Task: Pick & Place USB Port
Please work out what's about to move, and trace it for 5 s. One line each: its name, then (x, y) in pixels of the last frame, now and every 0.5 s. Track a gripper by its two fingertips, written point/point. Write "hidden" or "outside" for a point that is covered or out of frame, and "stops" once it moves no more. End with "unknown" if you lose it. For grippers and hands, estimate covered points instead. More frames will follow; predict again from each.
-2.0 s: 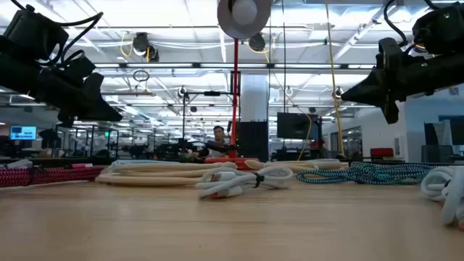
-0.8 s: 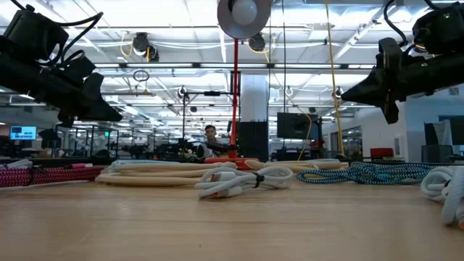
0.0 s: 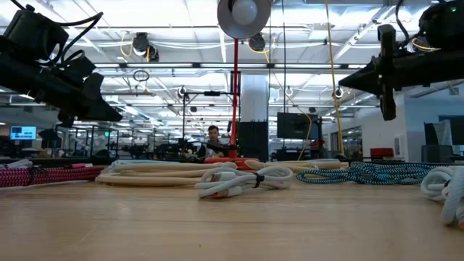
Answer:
robot's left gripper: (123, 117)/(124, 116) (123, 117)/(124, 116) (129, 85)/(130, 83) outside (112, 42)/(113, 41) (48, 81)/(51, 80) (12, 116)/(23, 115) outside/(1, 159) outside outside outside
robot's right gripper: (337, 80)/(337, 80) (358, 11)/(358, 11) (370, 3)/(370, 3) (358, 19)/(358, 19) (355, 19)/(355, 19) (355, 16)/(355, 16) (354, 8)/(354, 8) (354, 6)/(354, 6) (355, 3)/(355, 3) (352, 7)/(352, 7) (344, 16)/(344, 16)

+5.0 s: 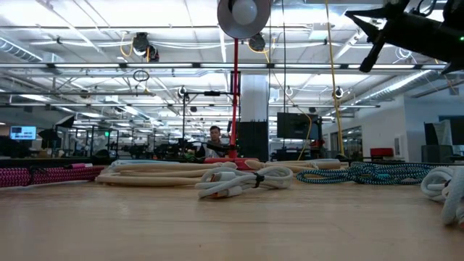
light blue coiled cable: (318, 163) (318, 163) (318, 163) (318, 163) (318, 163) (318, 163) (318, 163) (318, 163) (318, 163) (317, 157) (316, 146)
robot's left gripper: outside outside outside outside outside (125, 14)/(134, 0) (146, 35)/(155, 23) (164, 45)/(175, 32) (172, 41)/(182, 26) (171, 41)/(182, 25) (174, 34)/(184, 17)
robot's right gripper: (344, 16)/(344, 16) (339, 23)/(339, 23) (338, 24)/(338, 24) (336, 27)/(336, 27) (337, 24)/(337, 24) outside (320, 47)/(321, 56) (299, 118)/(304, 117) (309, 143)/(315, 140) (316, 158)/(322, 155) (328, 171)/(330, 170)

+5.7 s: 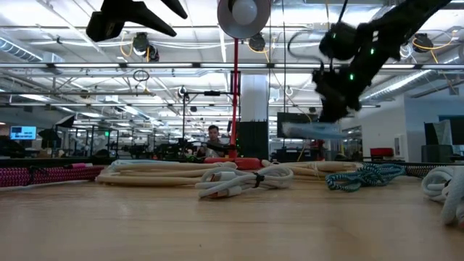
light blue coiled cable: (314, 131) (325, 64) (333, 29) (330, 41) (314, 52) (295, 62) (276, 71) (264, 10) (266, 15) (290, 13) (301, 6)
robot's left gripper: (179, 34)/(189, 17) (196, 89)/(205, 77) (281, 28)/(282, 11) (289, 41)/(293, 24) (287, 42)/(290, 32) (292, 28)/(292, 25) (257, 36)/(259, 32) outside outside outside outside
robot's right gripper: (315, 123)/(315, 123) (318, 55)/(318, 55) (320, 42)/(320, 43) (315, 50)/(315, 51) (313, 48)/(313, 48) (313, 32)/(313, 35) outside outside outside outside outside

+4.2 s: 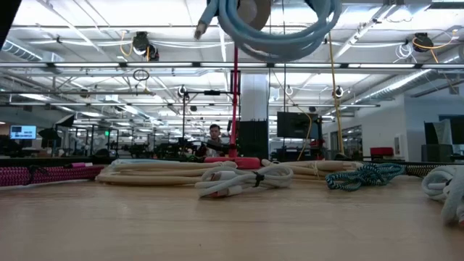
light blue coiled cable: (276, 16) (299, 12) (302, 3) (315, 10) (329, 2) hidden hidden hidden hidden hidden hidden
robot's right gripper: outside outside outside (334, 1)/(331, 4) outside outside outside stops

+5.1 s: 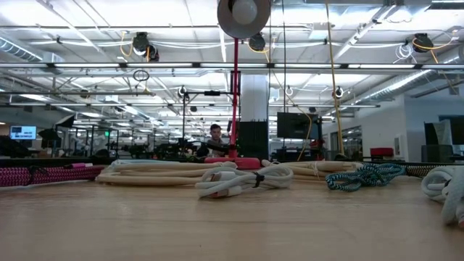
black and gold braided cable: (419, 171) (419, 171) (419, 171) (419, 171) (419, 171) (419, 171) (419, 171) (419, 171) (419, 171) (419, 171) (381, 139)
robot's right gripper: outside outside outside outside outside outside outside outside (386, 104)/(386, 104) (414, 169)/(416, 166) (392, 164)/(392, 164)

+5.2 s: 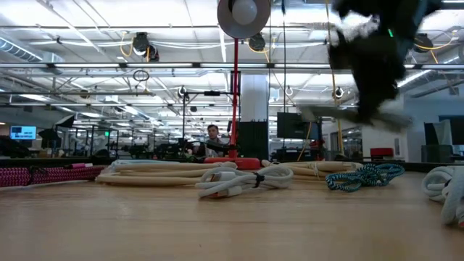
robot's right gripper: (349, 115)/(349, 116) outside outside outside outside outside outside outside outside outside outside

